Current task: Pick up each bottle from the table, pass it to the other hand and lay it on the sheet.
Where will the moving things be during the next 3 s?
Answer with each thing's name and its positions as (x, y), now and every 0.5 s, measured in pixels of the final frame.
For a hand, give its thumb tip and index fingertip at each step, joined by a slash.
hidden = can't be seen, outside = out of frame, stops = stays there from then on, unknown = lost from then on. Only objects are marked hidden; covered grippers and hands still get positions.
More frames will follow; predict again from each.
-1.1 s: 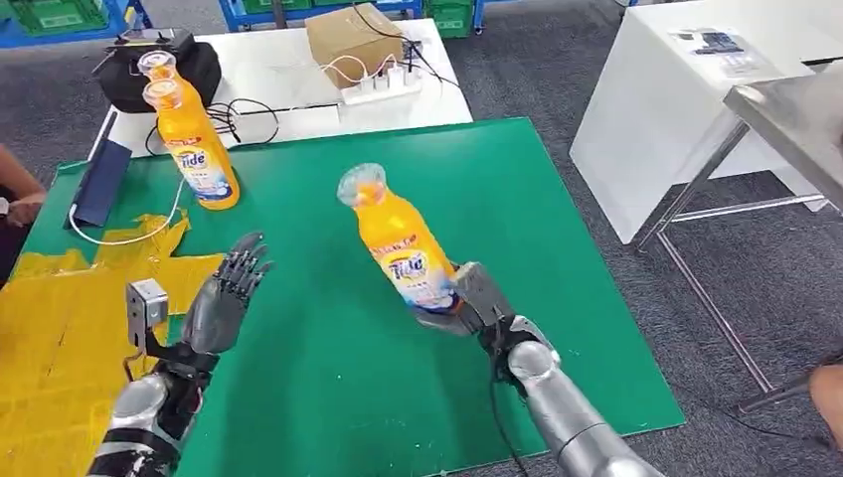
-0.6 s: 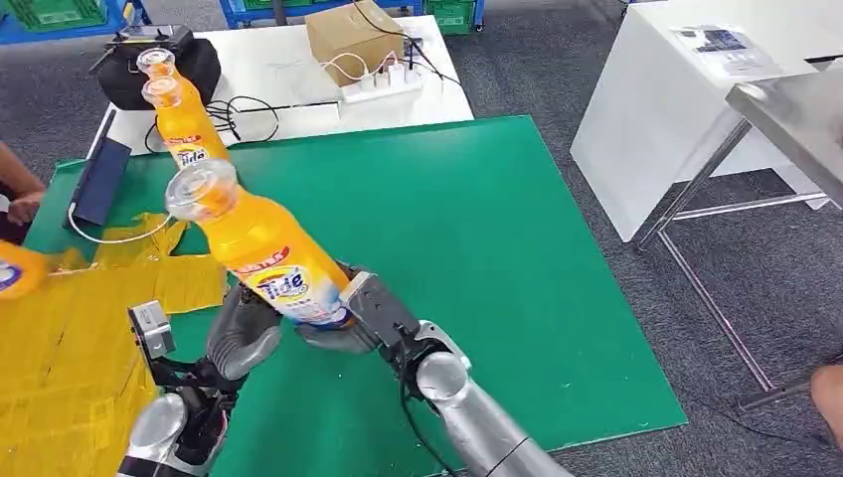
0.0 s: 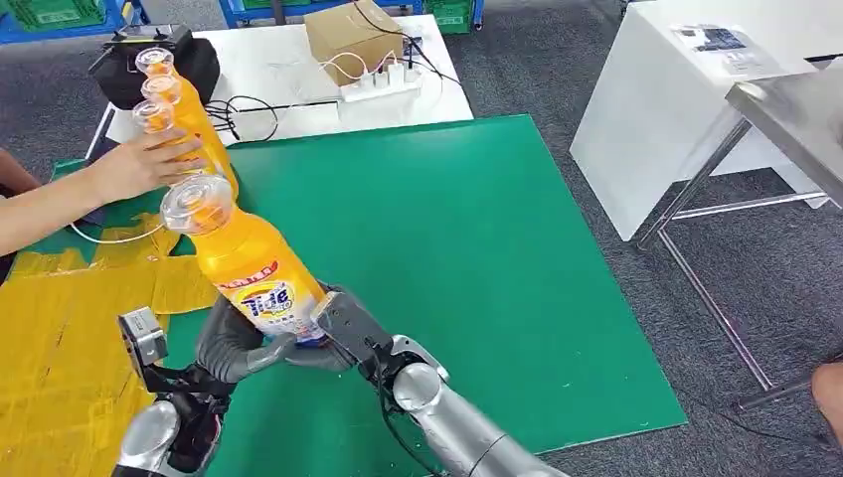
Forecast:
orange Tide detergent bottle: (253, 268) (257, 272) (261, 277) (152, 327) (108, 347) (113, 357) (116, 364)
left robot hand: (292, 339)/(248, 278) (296, 331)/(247, 279) (300, 323)/(246, 281) (171, 356)/(149, 307) (129, 367)/(107, 310) (156, 371)/(121, 307) (171, 369)/(130, 304)
right robot hand: (285, 354)/(300, 285) (284, 359)/(303, 282) (283, 364)/(306, 279) (414, 302)/(402, 218) (477, 274)/(445, 191) (483, 277)/(448, 194) (482, 284)/(447, 197)
human hand on the right: (177, 132)/(202, 142) (134, 148)/(158, 157) (92, 163)/(115, 171) (100, 179)/(117, 187) (104, 186)/(120, 194) (110, 194)/(126, 202) (71, 244)/(86, 250)

